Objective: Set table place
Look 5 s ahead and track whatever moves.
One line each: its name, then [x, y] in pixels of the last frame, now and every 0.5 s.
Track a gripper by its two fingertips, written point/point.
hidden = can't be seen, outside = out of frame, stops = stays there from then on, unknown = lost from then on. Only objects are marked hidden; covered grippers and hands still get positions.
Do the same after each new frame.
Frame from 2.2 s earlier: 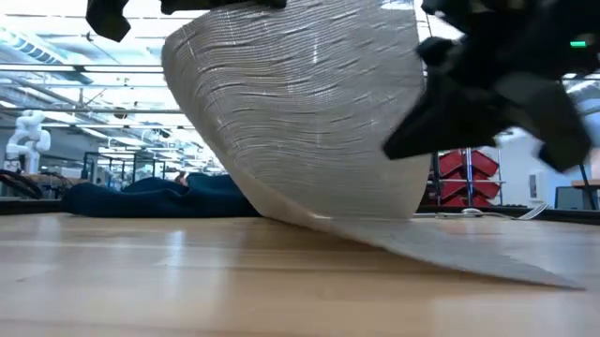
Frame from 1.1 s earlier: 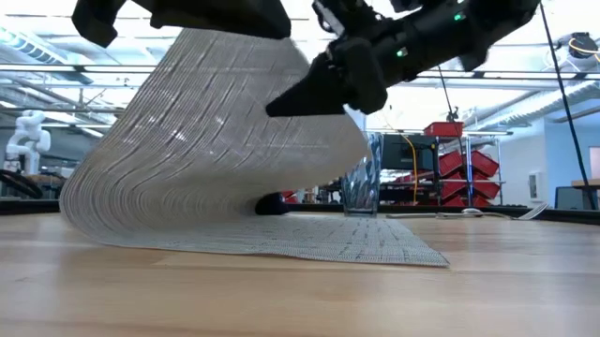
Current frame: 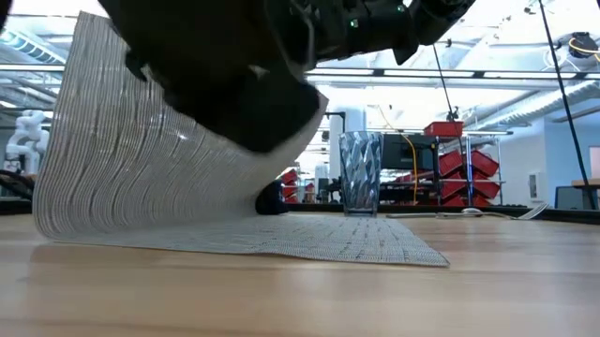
beige woven placemat: [183, 173] [178, 195] [211, 228] [211, 228] [212, 228] [281, 251] [300, 271] [304, 274] [305, 274] [305, 267] [301, 270]
robot's left gripper: [247, 144]/[247, 144] [222, 171]/[222, 171] [193, 146]/[193, 146] [191, 73]/[191, 73] [211, 37]/[211, 37] [205, 44]/[205, 44] [196, 55]/[196, 55] [171, 108]/[171, 108] [111, 211]/[111, 211] [43, 280]/[43, 280] outside
robot's right gripper: [219, 53]/[219, 54] [232, 88]/[231, 89] [264, 111]/[263, 111] [329, 192]/[327, 191] [356, 251]/[353, 250] [598, 334]/[589, 332] outside outside outside outside outside

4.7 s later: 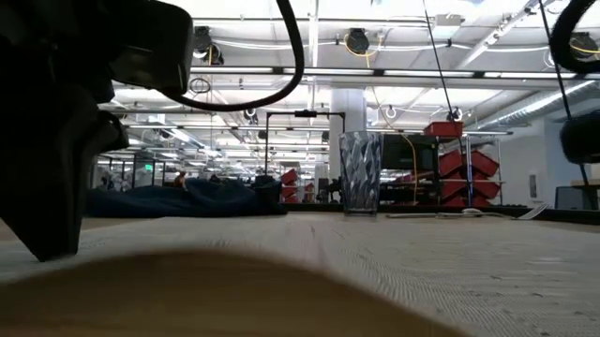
beige woven placemat: [305, 264] [298, 274] stops
robot's left gripper: [29, 283]/[29, 283] outside [0, 290]/[0, 290] [20, 276]/[20, 276] [56, 238]/[56, 238] [96, 187]/[96, 187] [204, 24]/[204, 24] [240, 24]/[243, 22] [257, 93]/[259, 92] [218, 154]/[221, 154] [197, 163]/[202, 161]
robot's right gripper: outside outside outside outside outside outside [555, 18]/[550, 19] [479, 8]/[463, 15] [432, 2]/[415, 11] [428, 30]/[409, 37] [431, 27]/[412, 37]

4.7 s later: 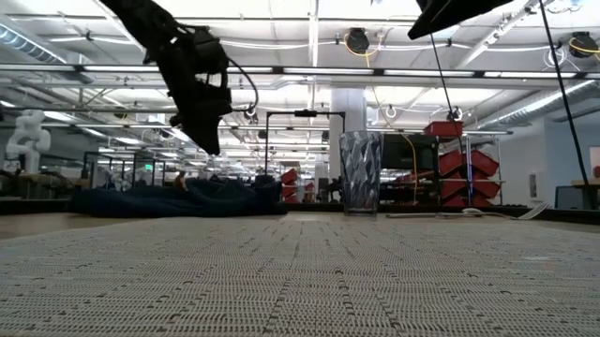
dark blue cloth napkin with tag: [180, 198] [180, 198] [180, 198] [180, 198] [180, 198] [180, 198] [180, 198] [185, 198] [209, 183] [217, 166] [225, 150]
robot's left gripper: [213, 153]/[217, 153] [191, 170]/[197, 168] [195, 186]/[202, 184] [213, 180]/[214, 180] [228, 149]/[228, 149] [197, 164]/[209, 160] [190, 185]/[209, 181] [216, 186]/[217, 185] [235, 124]/[235, 124] [227, 42]/[227, 42] [199, 56]/[199, 56]
robot's right gripper: [431, 31]/[412, 39] [432, 26]/[413, 38] [441, 15]/[420, 31] [441, 16]/[420, 31] [439, 20]/[418, 34] [432, 45]/[410, 58] [444, 35]/[417, 50] [444, 34]/[417, 49] [443, 30]/[417, 46] [418, 82]/[390, 89] [354, 161]/[340, 156]

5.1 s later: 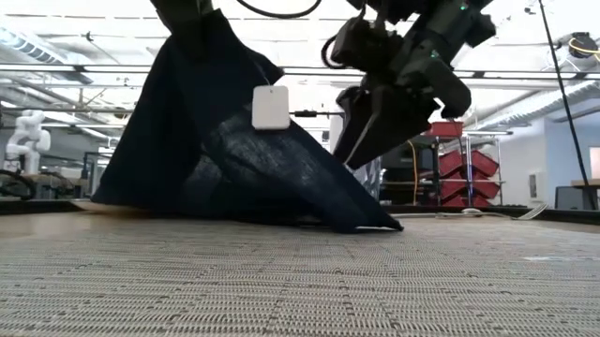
beige woven placemat: [303, 274] [303, 274] [303, 274] [303, 273] [304, 269] [304, 264] stops
dark blue cloth napkin with tag: [226, 152] [227, 163] [227, 164] [230, 165] [233, 164] [237, 163] [260, 164] [321, 191] [337, 195] stops
robot's left gripper: [201, 60]/[201, 60] [211, 84]/[211, 84] [213, 86]/[213, 86] [218, 88]/[218, 88] [218, 88]/[218, 88] [211, 87]/[211, 87] [209, 97]/[209, 97] [150, 108]/[142, 98] [230, 62]/[212, 39] [242, 96]/[227, 70] [247, 158]/[233, 136]
robot's right gripper: [351, 168]/[336, 165] [376, 182]/[356, 180] [378, 210]/[360, 207] [370, 213]/[356, 211] [361, 233]/[361, 232] [376, 220]/[376, 220] [426, 146]/[426, 146] [511, 148]/[511, 148] [533, 147]/[533, 147] [528, 142]/[528, 142] [526, 139]/[526, 139]

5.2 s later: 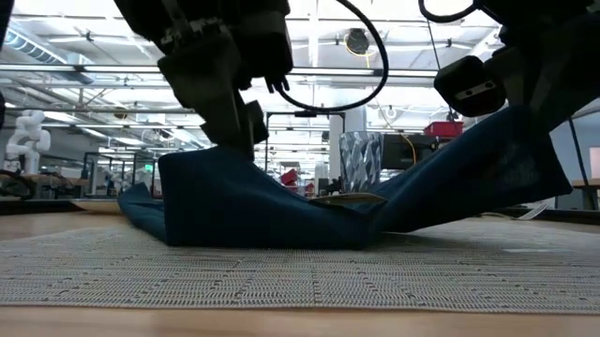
beige woven placemat: [305, 262] [305, 262] [305, 262] [305, 262] [305, 262] [314, 257] [323, 252] stops
dark blue cloth napkin with tag: [339, 194] [339, 197] [335, 199] [324, 196] [314, 193] [342, 189] [370, 185] [370, 183] [342, 150] [323, 112] [352, 117]
robot's left gripper: [246, 157]/[232, 134] [222, 156]/[205, 128] [184, 214]/[160, 186] [160, 220]/[129, 195] [105, 235]/[64, 215] [122, 246]/[86, 239] [186, 219]/[167, 223] [174, 191]/[174, 191] [242, 86]/[242, 86] [243, 4]/[243, 4] [162, 27]/[162, 27]
robot's right gripper: [526, 140]/[526, 140] [521, 140]/[521, 140] [515, 141]/[515, 141] [517, 142]/[517, 142] [530, 143]/[530, 143] [572, 139]/[572, 139] outside outside [454, 51]/[454, 51] outside [581, 24]/[581, 24]

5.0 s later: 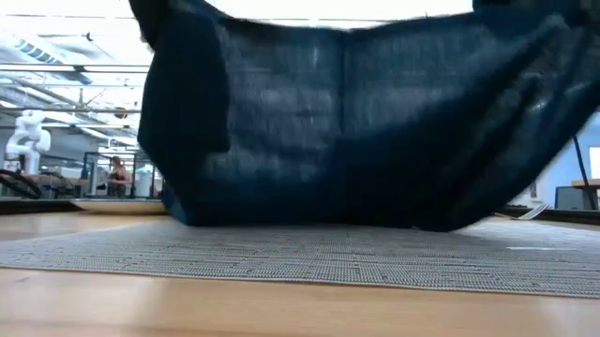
dark blue cloth napkin with tag: [352, 117] [336, 161] [328, 168] [331, 192] [327, 205] [323, 217] [323, 218] [323, 218] [323, 218] [322, 215] [319, 212]
robot's left gripper: [162, 27]/[162, 27] [158, 102]/[158, 102] [122, 95]/[119, 89] [56, 168]/[22, 159] outside outside outside outside outside outside outside
robot's right gripper: [581, 24]/[581, 24] outside outside outside outside outside outside outside outside outside outside

